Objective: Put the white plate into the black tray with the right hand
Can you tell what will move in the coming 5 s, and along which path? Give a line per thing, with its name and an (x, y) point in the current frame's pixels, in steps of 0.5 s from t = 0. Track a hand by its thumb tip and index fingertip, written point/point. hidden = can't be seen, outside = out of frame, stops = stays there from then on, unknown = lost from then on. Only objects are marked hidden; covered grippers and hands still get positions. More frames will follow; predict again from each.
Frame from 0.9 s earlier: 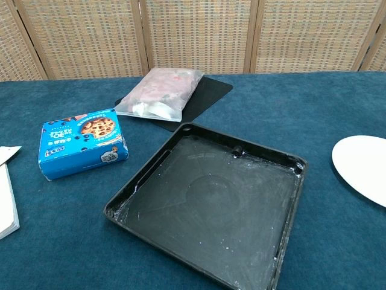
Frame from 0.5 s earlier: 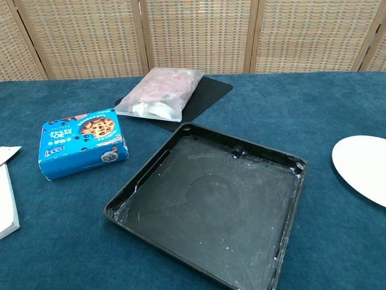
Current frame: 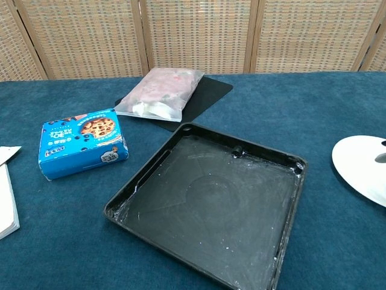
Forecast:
white plate: (384, 173) (384, 173) (384, 173) (383, 169) (376, 151) (379, 138) (346, 72) (220, 83) (192, 113) (191, 166) (197, 200)
five-fingered robot hand: (385, 208)/(376, 159) (385, 204)/(366, 162) (385, 193)/(359, 164) (385, 180)/(361, 166) (384, 169)/(373, 164) outside (363, 44)/(351, 51) (228, 47)/(217, 53) (202, 77)/(192, 83) (231, 145)/(189, 103) (300, 188)/(225, 120)

